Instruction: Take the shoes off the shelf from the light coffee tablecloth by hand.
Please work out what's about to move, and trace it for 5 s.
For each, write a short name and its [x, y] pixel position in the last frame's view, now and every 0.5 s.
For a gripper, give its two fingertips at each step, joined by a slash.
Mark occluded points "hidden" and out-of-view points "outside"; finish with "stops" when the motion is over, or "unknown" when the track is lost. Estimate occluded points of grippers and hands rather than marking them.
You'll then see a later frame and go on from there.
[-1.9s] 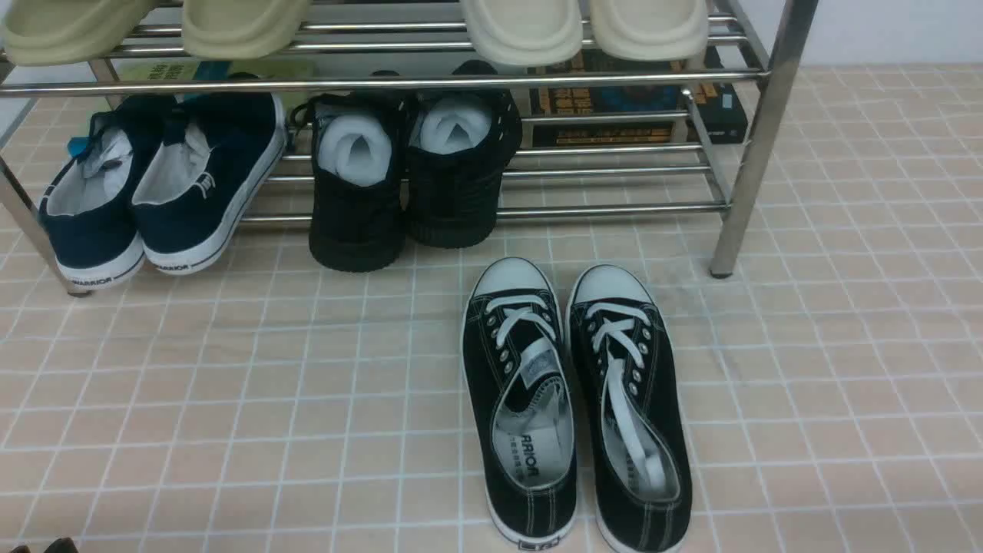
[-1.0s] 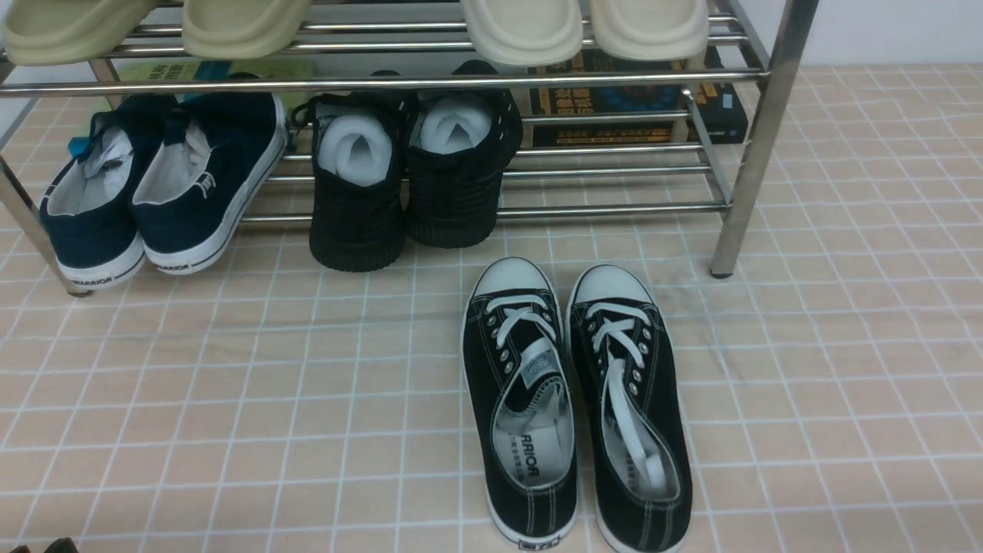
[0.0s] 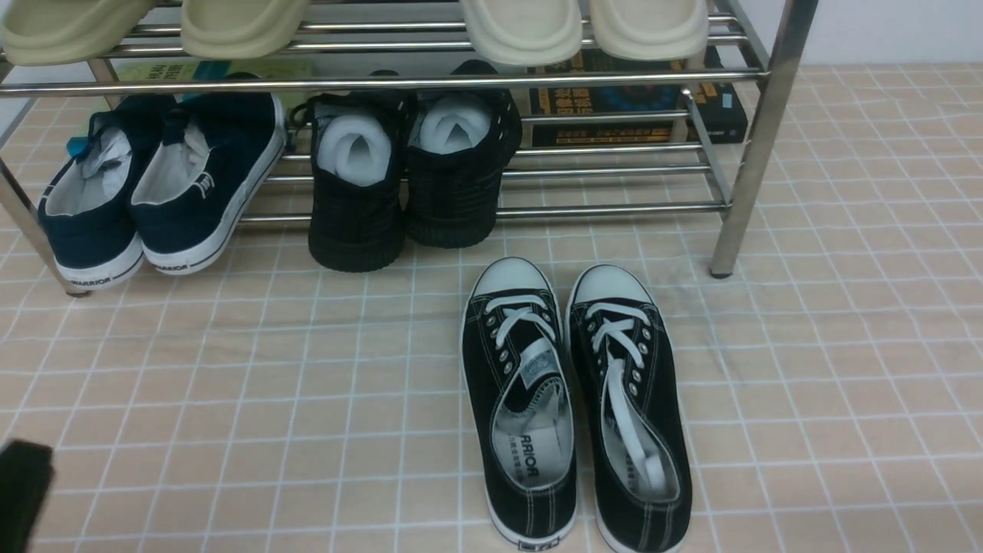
navy slip-on shoe: [101, 194] [101, 194] [101, 194] [101, 194] [101, 194] [101, 194] [106, 195] [99, 204] [46, 214] [48, 312] [70, 394]
robot's left gripper: [32, 470]/[30, 454] [91, 369]/[91, 368] outside outside outside/[24, 158] [24, 204]/[64, 184] [52, 234]/[83, 218] [48, 242]/[53, 240] outside outside outside

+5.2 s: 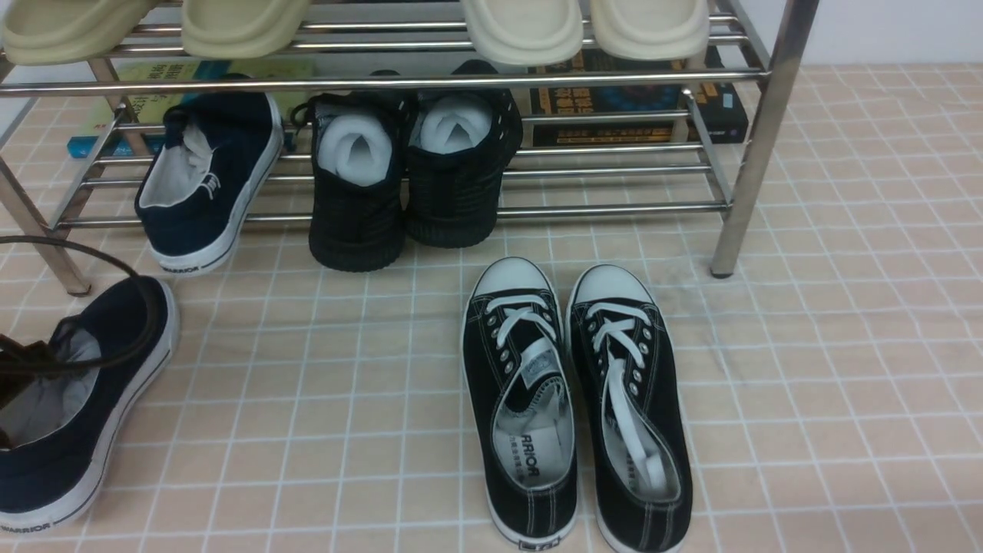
navy slip-on shoe: [207, 180] [207, 180] [207, 180] [207, 180] [208, 180] [210, 180] [201, 180] [191, 209] [252, 236] [242, 287] [233, 338]
robot's left gripper: outside outside/[5, 427] outside [118, 188]/[122, 186] [144, 208]/[189, 184] [126, 208]/[178, 192] [166, 243]/[172, 241] [95, 248]/[99, 246] [196, 273]/[201, 272] [209, 328]/[214, 327] [180, 473]/[186, 470]

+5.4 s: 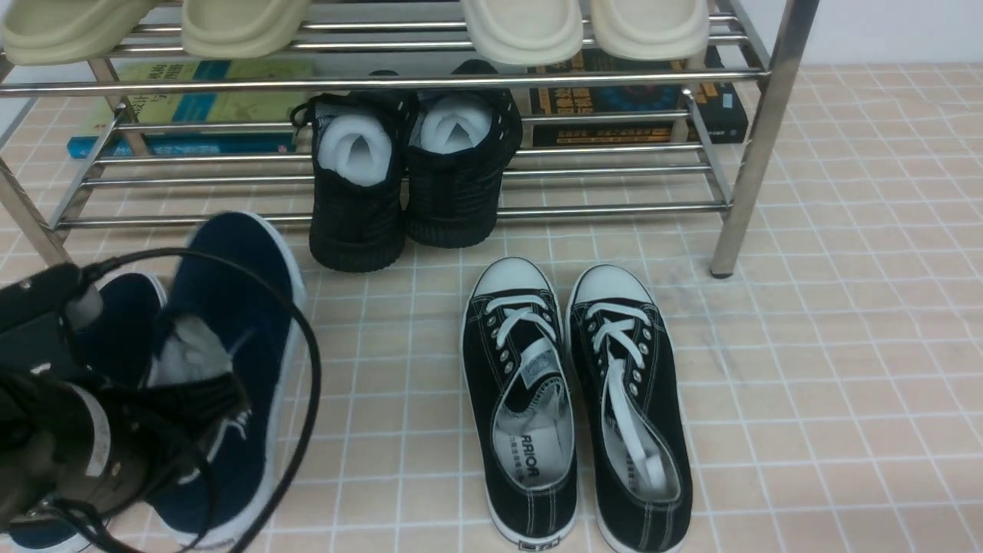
navy slip-on shoe: [226, 379] [231, 394] [236, 409] [217, 410] [201, 395] [199, 412] stops
robot's left gripper: [158, 464]/[163, 461] [125, 459]/[130, 456] [157, 467]/[162, 465] [139, 459]/[144, 457] [121, 443]/[127, 442] [97, 440]/[139, 427] outside outside outside outside [17, 507]/[25, 508]

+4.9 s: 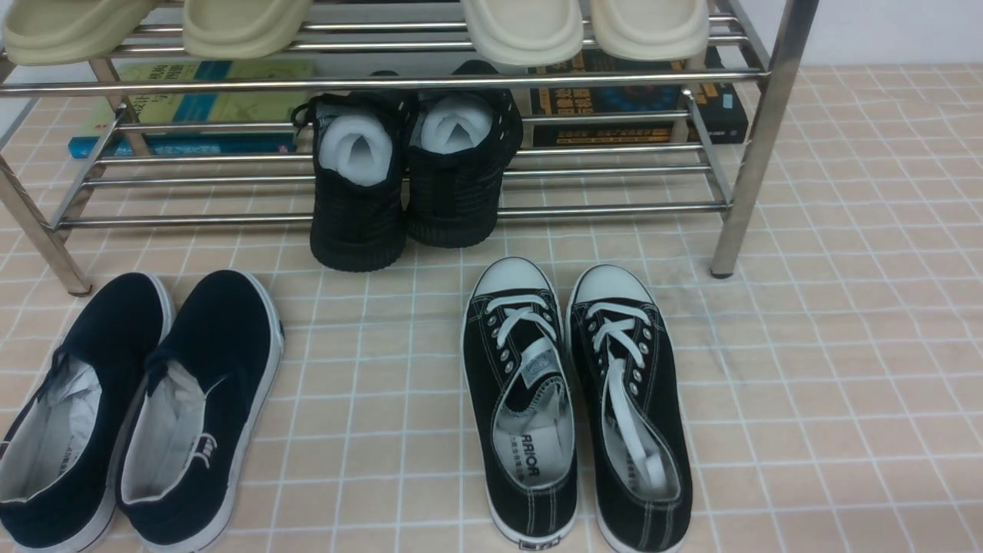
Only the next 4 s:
robot's left gripper: outside [43, 511]/[52, 510] outside outside outside outside outside stops

